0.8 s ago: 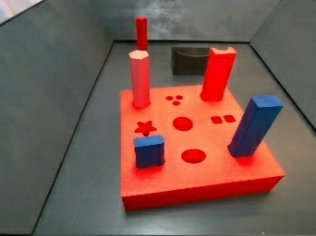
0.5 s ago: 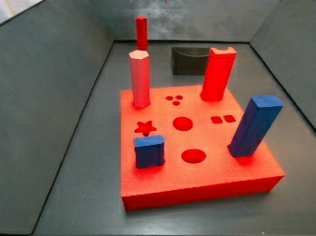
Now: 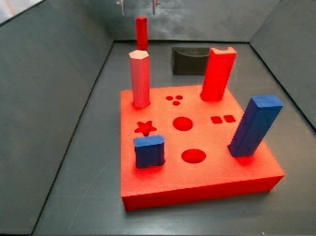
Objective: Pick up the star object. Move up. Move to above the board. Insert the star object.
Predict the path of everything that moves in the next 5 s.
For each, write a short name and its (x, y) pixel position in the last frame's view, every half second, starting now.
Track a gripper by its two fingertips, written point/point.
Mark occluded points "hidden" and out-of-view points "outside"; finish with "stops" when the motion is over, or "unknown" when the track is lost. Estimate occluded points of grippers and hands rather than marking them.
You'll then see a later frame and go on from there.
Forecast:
red star peg: (142, 34) (143, 33) (143, 33) (144, 29) (145, 23) (144, 14) (141, 5) (140, 1) hidden hidden hidden
gripper: (154, 14)/(127, 15) (156, 23)/(132, 25) (149, 23)/(138, 24) (150, 21)/(139, 22) (153, 17)/(141, 18) (152, 2)/(140, 3) outside outside outside outside outside

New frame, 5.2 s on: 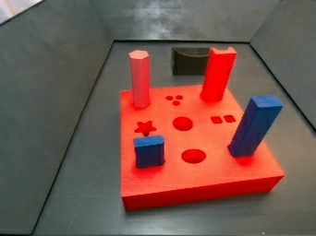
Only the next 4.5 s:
red star peg: hidden hidden hidden (139, 23) (134, 48) (136, 76) (140, 96) (144, 103) (140, 105) (133, 116)
red board with shaped holes: (194, 145) (194, 145) (194, 145) (194, 145) (194, 145) (194, 145) (194, 145) (194, 145) (193, 145) (184, 145)
gripper: outside outside outside outside (152, 29)/(122, 30) (144, 59)/(118, 61) (158, 84)/(133, 85) (159, 87)/(134, 88) (153, 91)/(130, 90) (147, 104)/(125, 103)

